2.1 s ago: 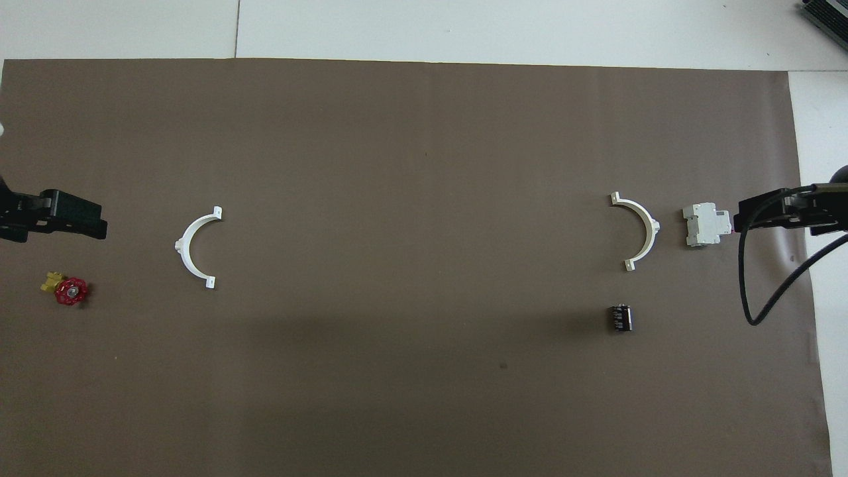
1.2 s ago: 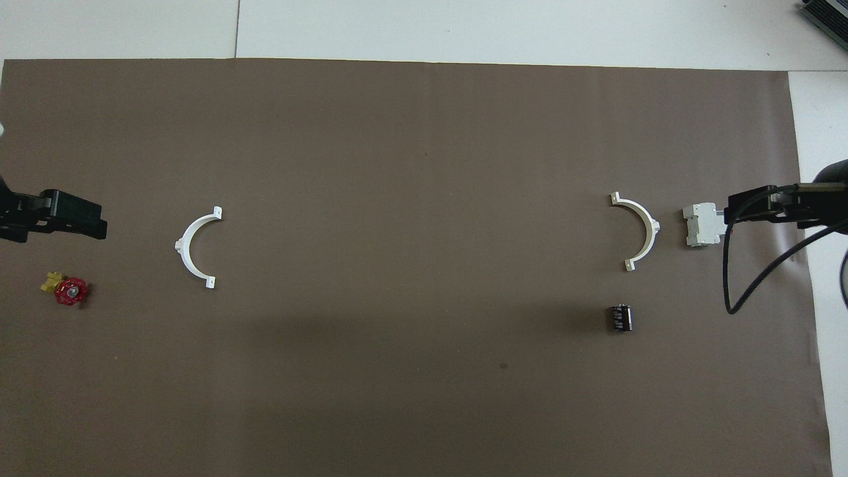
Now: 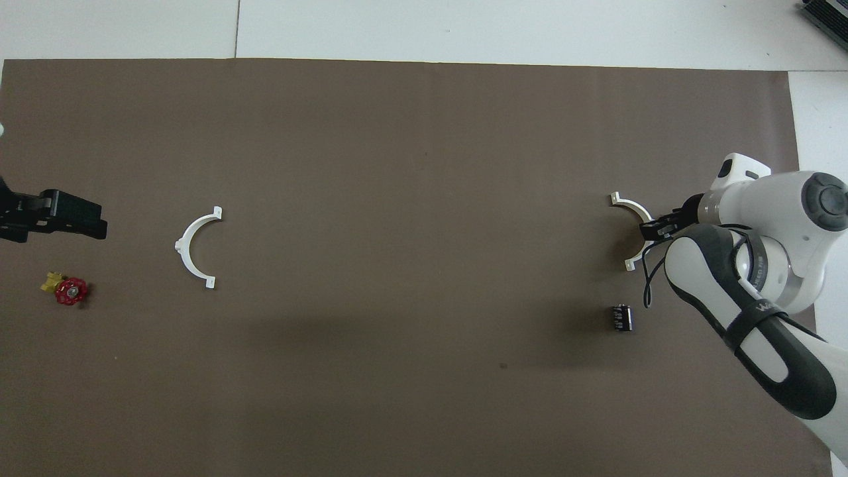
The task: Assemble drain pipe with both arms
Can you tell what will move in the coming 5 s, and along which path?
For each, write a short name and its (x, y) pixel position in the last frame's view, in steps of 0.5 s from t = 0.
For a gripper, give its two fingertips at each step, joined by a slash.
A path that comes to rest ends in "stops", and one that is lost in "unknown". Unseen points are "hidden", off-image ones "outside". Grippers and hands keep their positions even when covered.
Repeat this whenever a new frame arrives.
white half-ring pipe clamp: (636, 232) (635, 230) (624, 195) (487, 218) (438, 227) (423, 235) (413, 245) stops
robot's right gripper: (673, 213)/(643, 226) (656, 217)/(648, 220) (642, 189)/(632, 190) (515, 209)/(504, 210) (453, 220)/(443, 221) (435, 233)/(425, 235) (433, 241)/(423, 242) (449, 231)/(413, 233) (592, 188)/(539, 180) (731, 196)/(674, 190) (833, 221)/(763, 214)

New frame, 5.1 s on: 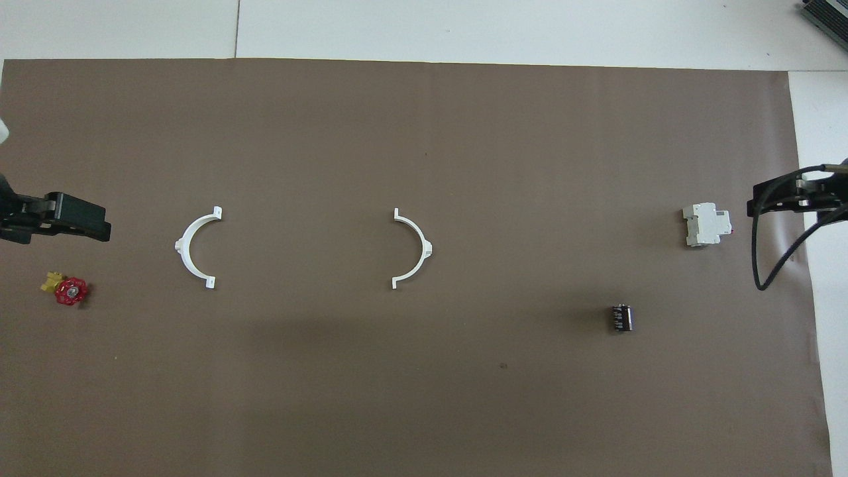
white half-ring pipe clamp: (199, 248) (199, 248) (199, 248) (199, 248) (199, 248) (198, 243) (208, 233) (238, 225) (263, 224) (270, 225) (289, 225)
robot's left gripper: (102, 232)/(26, 236) (143, 223)/(77, 226) (176, 219)/(120, 223) (177, 220)/(126, 225) (198, 223)/(152, 228) (199, 224)/(164, 227) (192, 226)/(188, 226) (232, 215)/(228, 215) (248, 214)/(244, 214) (260, 211)/(256, 211) (284, 213)/(281, 213)
robot's right gripper: (845, 225)/(772, 219) (842, 232)/(766, 228) (837, 232)/(761, 229) (830, 231)/(754, 229) stops

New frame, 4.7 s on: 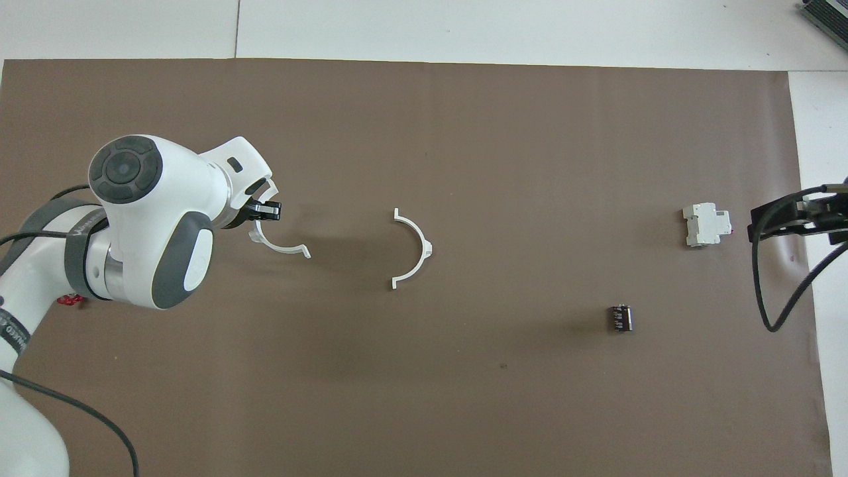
white half-ring pipe clamp: (274, 224) (303, 226) (318, 233) (330, 235) (348, 246) (354, 248) (361, 247) (369, 249) stops
robot's left gripper: (269, 214)/(265, 213) (297, 212)/(293, 212) (308, 213)/(304, 212) (314, 203)/(311, 202) (344, 227)/(341, 225) (350, 228)/(347, 226) (353, 226)/(350, 224) (365, 231)/(362, 229) stops

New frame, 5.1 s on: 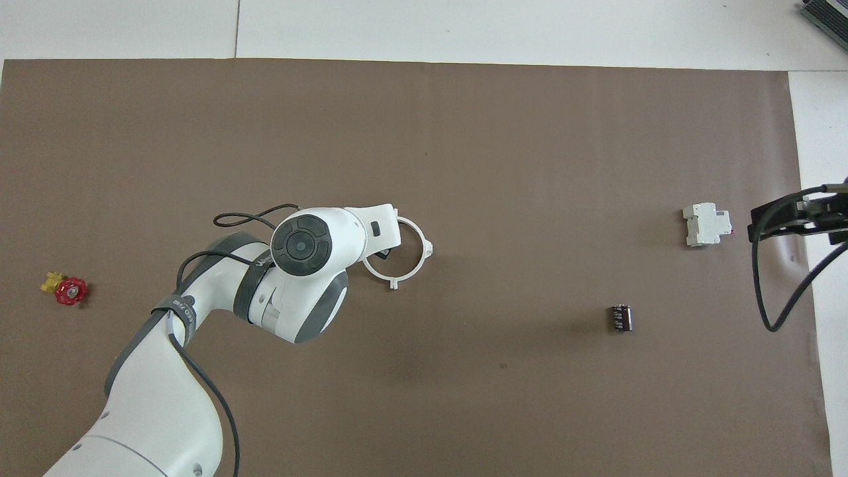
robot's left gripper: (370, 229)/(368, 227) (382, 231)/(360, 218) (390, 236)/(351, 214) (345, 222)/(297, 207) (168, 217)/(104, 220) (114, 220)/(49, 230) (71, 222)/(0, 234) (89, 229)/(23, 230) (91, 211)/(23, 218) (81, 198)/(9, 205) (98, 200)/(27, 205)

